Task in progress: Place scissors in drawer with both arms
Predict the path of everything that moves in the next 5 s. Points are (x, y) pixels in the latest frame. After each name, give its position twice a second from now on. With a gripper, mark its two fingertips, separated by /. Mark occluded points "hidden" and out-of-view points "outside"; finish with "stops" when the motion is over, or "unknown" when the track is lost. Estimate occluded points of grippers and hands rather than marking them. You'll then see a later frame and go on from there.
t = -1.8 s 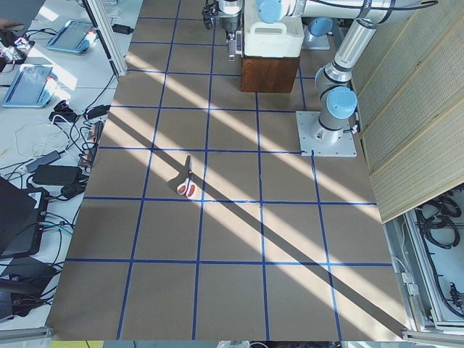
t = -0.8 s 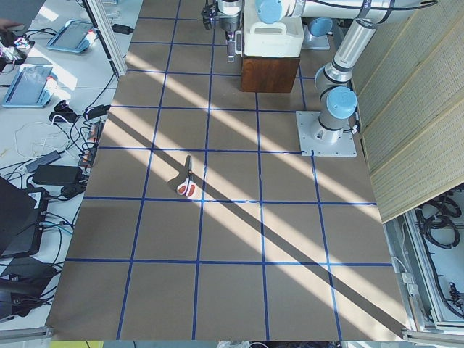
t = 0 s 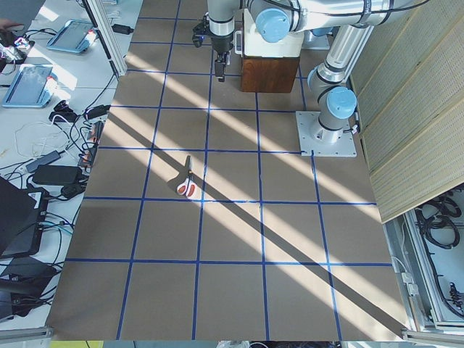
wooden drawer with white handle: (258, 48) (258, 48) (258, 48) (258, 48) (258, 48) (258, 48) (258, 48) (254, 48) (247, 48) (240, 48) (234, 48)
robot's left gripper: (222, 81)/(226, 65) (211, 104)/(223, 89) (200, 126)/(219, 114) (190, 142)/(211, 136) (185, 157)/(207, 154) (181, 169)/(203, 168) (183, 175)/(204, 173) (183, 178)/(203, 177) (183, 180)/(203, 179) (185, 181)/(199, 180) (190, 179)/(191, 179)
robot's right gripper: (221, 12)/(217, 5) (228, 24)/(215, 21) (230, 29)/(215, 32) (232, 37)/(217, 43) (234, 43)/(219, 50) (237, 42)/(222, 50) (238, 43)/(224, 51) (237, 45)/(224, 52) (229, 45)/(219, 50) (219, 47)/(209, 51) (213, 48)/(203, 52)

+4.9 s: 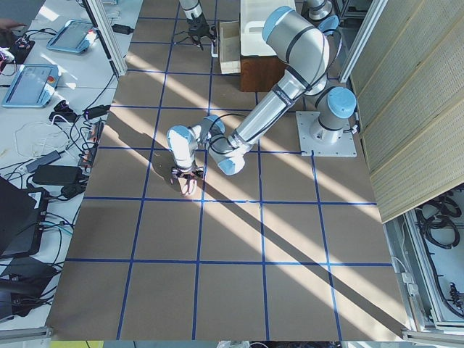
red-handled scissors: (188, 178) (185, 165) (182, 151) (182, 136) (185, 118) (188, 101) (194, 83) (202, 67) (213, 54) (223, 43) (225, 43)
wooden drawer with white handle: (235, 48) (230, 48) (226, 48) stops
robot's left gripper: (189, 180)/(193, 180) (187, 176)/(189, 176) (182, 161)/(182, 161) (183, 136)/(183, 136) (186, 121)/(186, 121) (189, 106)/(189, 106) (194, 87)/(194, 87) (201, 71)/(201, 71) (213, 55)/(213, 55) (222, 50)/(222, 50) (225, 49)/(225, 49)
robot's right gripper: (215, 48)/(204, 52) (210, 49)/(199, 51) (206, 50)/(195, 52) (203, 51)/(192, 53) (204, 42)/(188, 45) (207, 25)/(190, 24) (221, 2)/outside outside outside stops

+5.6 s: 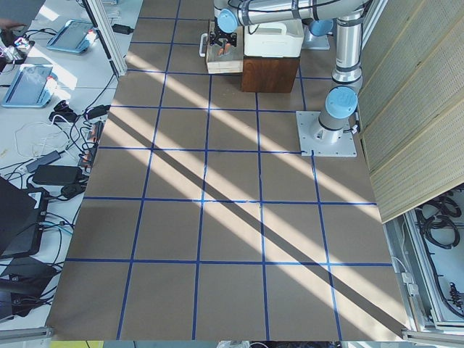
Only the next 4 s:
red-handled scissors: (224, 46) (220, 50) (217, 53) stops
robot's left gripper: (224, 51)/(224, 51) (219, 51)/(228, 51) (215, 42)/(232, 42) (213, 38)/(230, 34) (207, 45)/(219, 35) (210, 51)/(217, 38) (214, 60)/(217, 45) (219, 64)/(220, 48) (223, 63)/(222, 48)

